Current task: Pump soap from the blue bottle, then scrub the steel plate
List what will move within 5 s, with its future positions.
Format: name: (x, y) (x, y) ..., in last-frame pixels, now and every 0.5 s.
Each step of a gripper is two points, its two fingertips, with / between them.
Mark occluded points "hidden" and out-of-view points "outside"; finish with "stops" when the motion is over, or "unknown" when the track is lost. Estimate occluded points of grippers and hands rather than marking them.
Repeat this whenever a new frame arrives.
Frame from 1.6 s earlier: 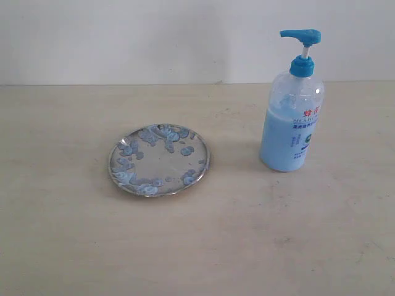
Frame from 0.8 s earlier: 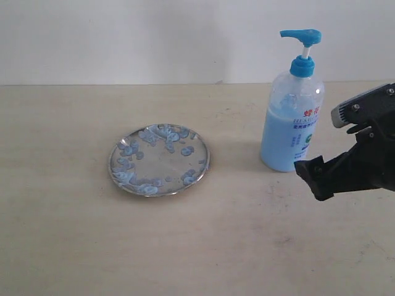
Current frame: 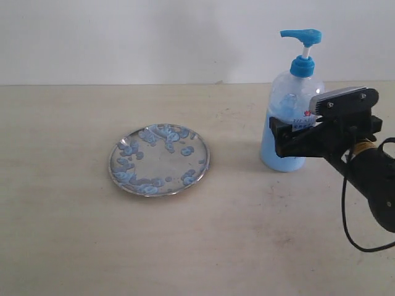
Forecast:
blue soap pump bottle: (293, 112) (293, 112) (293, 111) (288, 112) (282, 113) (257, 110) (246, 108) (240, 108) (235, 109) (233, 108) (239, 106)
robot's right gripper: (272, 117)/(325, 102) (265, 114)/(303, 103) (264, 114)/(302, 103) (263, 114)/(301, 102) (251, 119)/(287, 107) (224, 116)/(259, 103) (216, 115)/(250, 100) (211, 120)/(243, 101) (210, 123)/(241, 100) (210, 125)/(240, 100) (220, 119)/(252, 99)

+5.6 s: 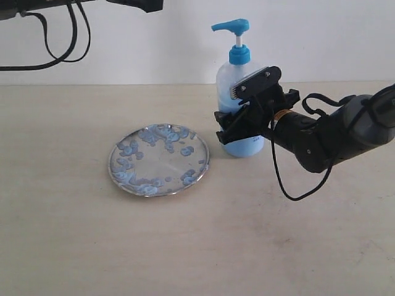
blue soap pump bottle: (241, 100) (224, 102) (224, 102) (224, 102) (224, 102) (225, 103) (228, 105) stops
robot's left gripper: outside outside (215, 17)/(216, 19) (218, 12)/(220, 13) (210, 7)/(212, 9) (212, 21)/(214, 22) (223, 44)/(225, 45) outside outside outside outside
robot's right gripper: (219, 114)/(251, 94) (204, 122)/(235, 98) (205, 123)/(235, 99) (205, 124)/(235, 99) (205, 125)/(235, 100) (205, 125)/(235, 101) (207, 126)/(237, 103) (207, 126)/(238, 103) (201, 137)/(241, 113) (243, 100)/(287, 75) outside

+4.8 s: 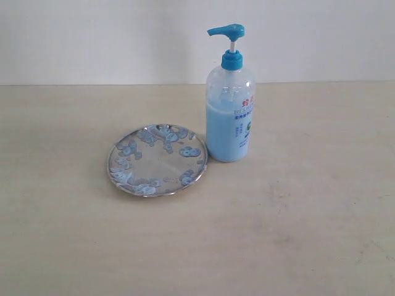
robot's left gripper: outside outside outside outside (85, 119)/(87, 119) (136, 118)/(138, 119) (158, 151)/(159, 152) (133, 133)/(134, 134) (128, 124)/(130, 124) outside outside

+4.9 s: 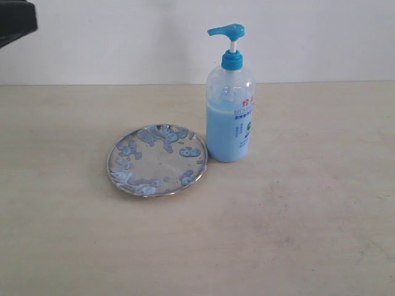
robot's left gripper: (31, 5)/(35, 7) outside outside outside outside outside outside outside outside outside outside

